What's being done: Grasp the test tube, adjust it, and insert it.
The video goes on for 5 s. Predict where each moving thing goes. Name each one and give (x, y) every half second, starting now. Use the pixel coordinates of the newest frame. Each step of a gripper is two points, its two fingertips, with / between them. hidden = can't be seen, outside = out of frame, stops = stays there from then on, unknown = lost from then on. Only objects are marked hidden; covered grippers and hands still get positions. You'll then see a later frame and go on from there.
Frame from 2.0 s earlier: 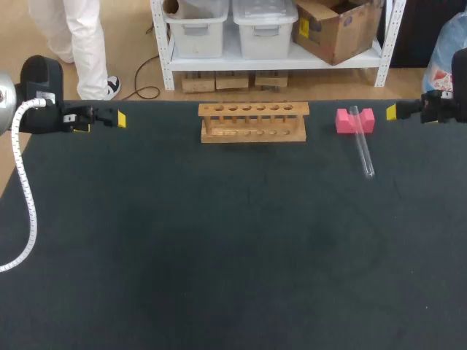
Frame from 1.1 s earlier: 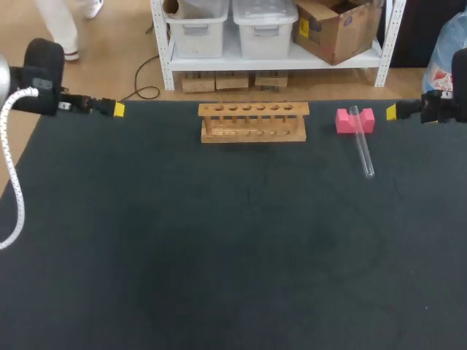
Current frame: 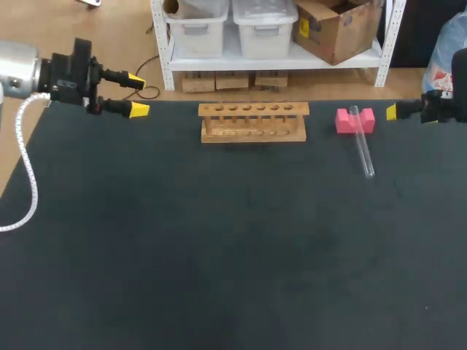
robot's left gripper: (143, 85)/(146, 109) (154, 87)/(153, 108) stops
robot's right gripper: (389, 115)/(421, 118) (389, 115)/(421, 118) (389, 116)/(421, 118) (387, 107)/(424, 106) (372, 118)/(411, 114) (360, 127)/(401, 120) (352, 134)/(393, 127) (349, 142)/(388, 135) (346, 146)/(381, 139) (355, 146)/(368, 144) (357, 146)/(370, 144)

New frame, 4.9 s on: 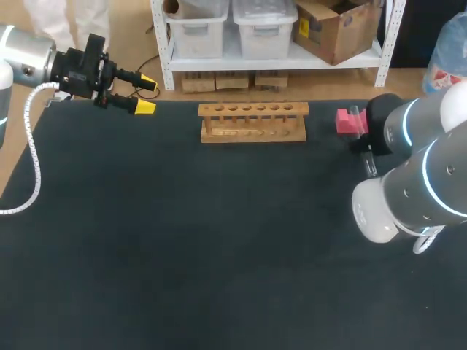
clear glass test tube: (363, 142) (366, 141) (352, 130) (337, 119) (319, 116) (298, 117) (281, 118) stops
robot's right gripper: (357, 146)/(370, 144) (361, 145)/(369, 144) (360, 135)/(369, 134) (340, 123)/(349, 123) (305, 117)/(314, 116) (282, 117)/(290, 117) (276, 123)/(285, 123) (274, 124)/(282, 124) stops

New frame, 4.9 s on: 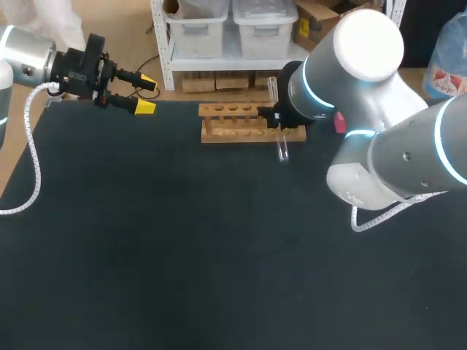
clear glass test tube: (278, 120) (277, 122) (277, 120) (281, 106) (286, 98) (287, 97) (288, 95) (288, 94) (288, 93) (283, 100) (276, 108)
robot's right gripper: (273, 127)/(282, 127) (272, 129)/(280, 129) (272, 129)/(280, 129) (275, 114)/(284, 114) (281, 105)/(290, 105) (281, 103)/(291, 103) (282, 103)/(291, 103) (282, 103)/(291, 103) (282, 103)/(291, 103) (280, 109)/(289, 110) (269, 120)/(278, 121)

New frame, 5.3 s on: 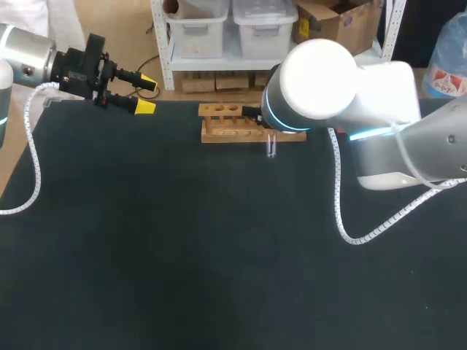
clear glass test tube: (273, 110) (272, 109) (271, 115) (271, 117) (271, 117) (270, 118) (267, 114) (272, 101) (282, 81) (289, 64) (290, 59)
robot's right gripper: (267, 122)/(276, 123) (266, 122)/(275, 123) (265, 126)/(274, 127) (266, 128)/(275, 129) (266, 125)/(275, 125) (266, 129)/(275, 130) (264, 128)/(273, 128) (266, 111)/(275, 111) (277, 90)/(286, 90) (284, 70)/(294, 69) (286, 66)/(296, 65)

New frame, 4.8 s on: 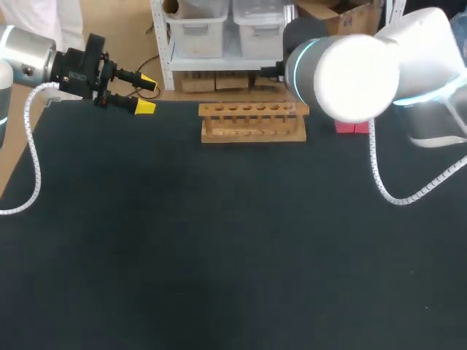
clear glass test tube: (290, 61) (290, 58) (289, 58) (288, 58) (281, 63) (279, 63) (281, 66) (280, 67) (278, 69) (277, 74) (277, 82)
robot's right gripper: (285, 68)/(295, 67) (285, 63)/(294, 62) (284, 62)/(293, 61) (284, 64)/(293, 63) (274, 63)/(283, 63) (274, 63)/(283, 63) (276, 64)/(285, 64) (277, 64)/(286, 64) (272, 67)/(282, 67) (273, 72)/(282, 72) (271, 83)/(280, 83)

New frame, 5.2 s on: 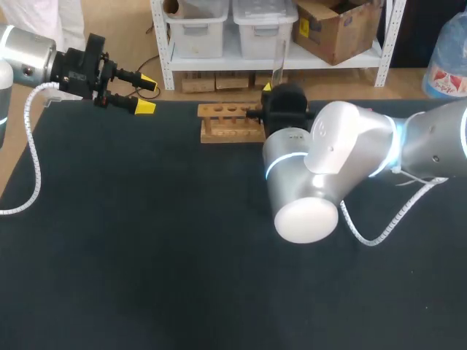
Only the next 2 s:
robot's right gripper: (270, 87)/(279, 87) (270, 93)/(279, 93) (269, 95)/(278, 95) (258, 93)/(285, 94) (253, 88)/(291, 92)

